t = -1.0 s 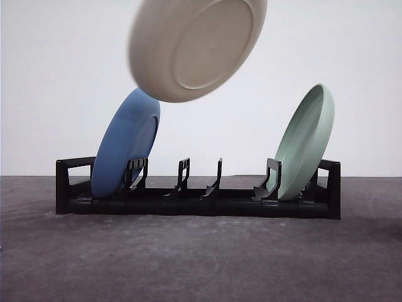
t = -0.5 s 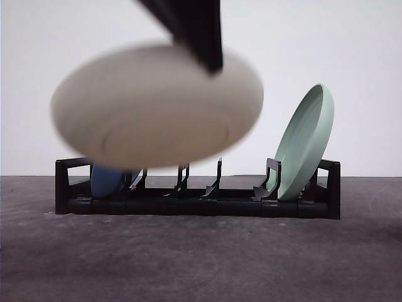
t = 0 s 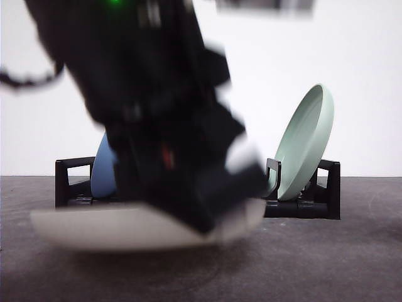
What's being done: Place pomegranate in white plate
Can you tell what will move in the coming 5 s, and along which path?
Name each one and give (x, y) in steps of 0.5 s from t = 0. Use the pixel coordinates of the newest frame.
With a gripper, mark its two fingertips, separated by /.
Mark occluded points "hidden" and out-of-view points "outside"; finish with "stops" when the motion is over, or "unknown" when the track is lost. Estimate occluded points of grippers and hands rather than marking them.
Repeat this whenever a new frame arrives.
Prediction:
white plate: (148, 225) (154, 252) stops
red pomegranate: hidden hidden hidden hidden hidden hidden hidden hidden (369, 20) (224, 45) (207, 99)
right gripper: outside outside outside outside outside outside outside outside (349, 8)/(398, 33) (191, 36)/(255, 65) (174, 98)/(241, 111)

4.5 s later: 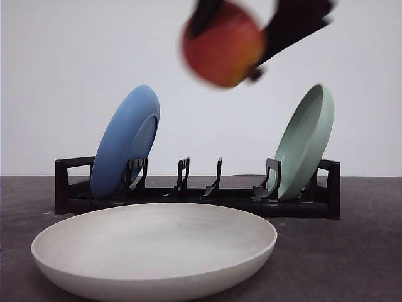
red pomegranate: (224, 45) (207, 99) (191, 152) (174, 206) (153, 214) (157, 211) (161, 211) stops
right gripper: (191, 36)/(255, 65) (174, 98)/(241, 111) (157, 159)/(228, 157) (141, 220)/(214, 203) (129, 226)/(212, 211) (148, 114)/(222, 116) outside outside outside outside outside

